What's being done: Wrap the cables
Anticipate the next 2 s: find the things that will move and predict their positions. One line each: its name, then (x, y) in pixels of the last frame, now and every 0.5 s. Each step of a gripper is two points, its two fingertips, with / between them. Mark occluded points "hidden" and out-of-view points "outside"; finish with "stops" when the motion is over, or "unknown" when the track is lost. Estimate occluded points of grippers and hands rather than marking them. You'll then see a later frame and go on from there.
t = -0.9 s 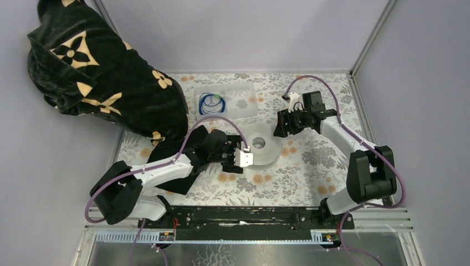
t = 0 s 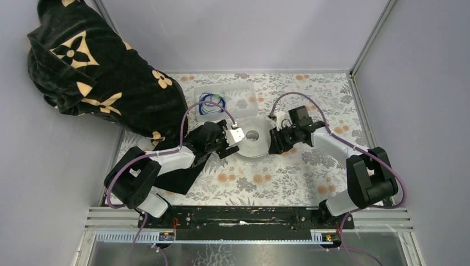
robot's left gripper: (224, 131)/(232, 148) (210, 127)/(219, 144) (202, 122)/(214, 138) (168, 97)/(188, 104) (160, 99)/(182, 104)
robot's right gripper: (269, 153)/(273, 150) (264, 164)/(268, 158) (277, 138)/(288, 129) (300, 105)/(322, 101) (309, 107)/(332, 104)

